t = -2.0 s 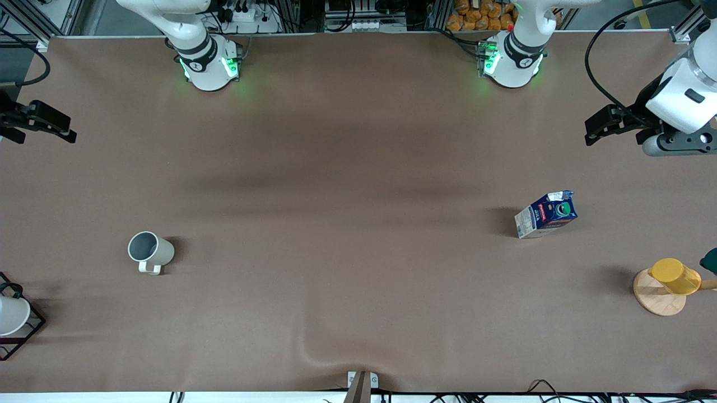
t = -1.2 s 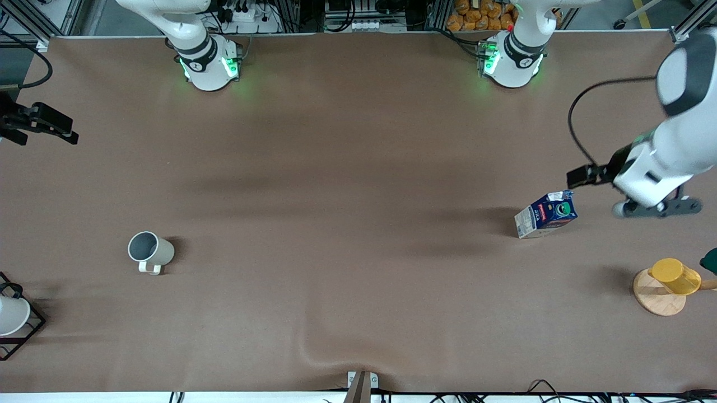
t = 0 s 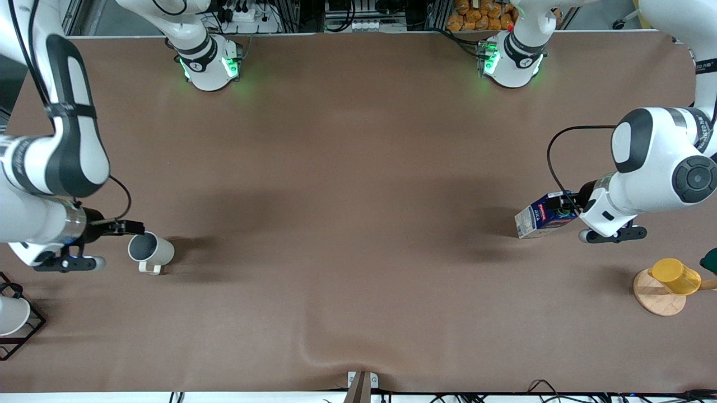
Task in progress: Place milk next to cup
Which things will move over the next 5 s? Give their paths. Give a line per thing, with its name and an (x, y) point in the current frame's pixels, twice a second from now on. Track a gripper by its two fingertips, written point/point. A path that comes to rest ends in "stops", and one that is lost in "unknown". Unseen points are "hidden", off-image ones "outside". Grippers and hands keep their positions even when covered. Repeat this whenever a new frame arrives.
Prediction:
grey mug: (150, 251) (150, 251) (150, 251) (151, 251) (161, 256) (208, 270) (275, 252) (343, 235) (362, 233) stops
blue and white milk carton: (546, 214) (546, 214) (546, 214) (545, 214) (541, 216) (537, 214) (537, 213) (537, 212) (537, 212) (534, 211) (499, 201)
robot's left gripper: (549, 206)/(583, 203) (546, 207)/(579, 203) (546, 207)/(574, 204) (549, 207)/(567, 205) (543, 208)/(562, 206) (540, 205)/(559, 202) (540, 202)/(560, 200) (541, 201)/(561, 199) (540, 201)/(560, 199) (538, 200)/(558, 198) (503, 191)/(522, 188)
robot's right gripper: (107, 232)/(142, 231) (152, 244)/(183, 241) (148, 243)/(179, 240) (152, 243)/(170, 240) (163, 247)/(164, 246) (216, 257)/(218, 255) (312, 232)/(313, 230) (350, 219)/(350, 218) (357, 224)/(359, 214) (361, 233)/(365, 205) (290, 243)/(308, 212)

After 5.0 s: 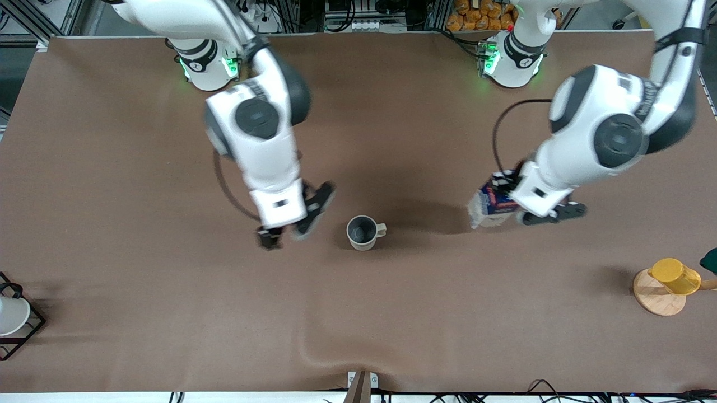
blue and white milk carton: (495, 200) (434, 184) (386, 174) (377, 183) (369, 192) (364, 197) stops
robot's left gripper: (495, 189)/(515, 185) (419, 157)/(438, 154) (372, 154)/(391, 154) (363, 169)/(382, 169) (360, 179)/(379, 179) (359, 182)/(386, 182) (355, 183)/(389, 182) (422, 197)/(464, 198) (510, 194)/(554, 188) (549, 182)/(595, 175) (581, 173)/(624, 165)
robot's right gripper: (277, 246)/(298, 215) (157, 247)/(195, 226) (130, 193)/(172, 185) (80, 184)/(122, 176) (61, 157)/(100, 152) (51, 146)/(94, 144) (38, 138)/(82, 137) (29, 142)/(75, 141) stops

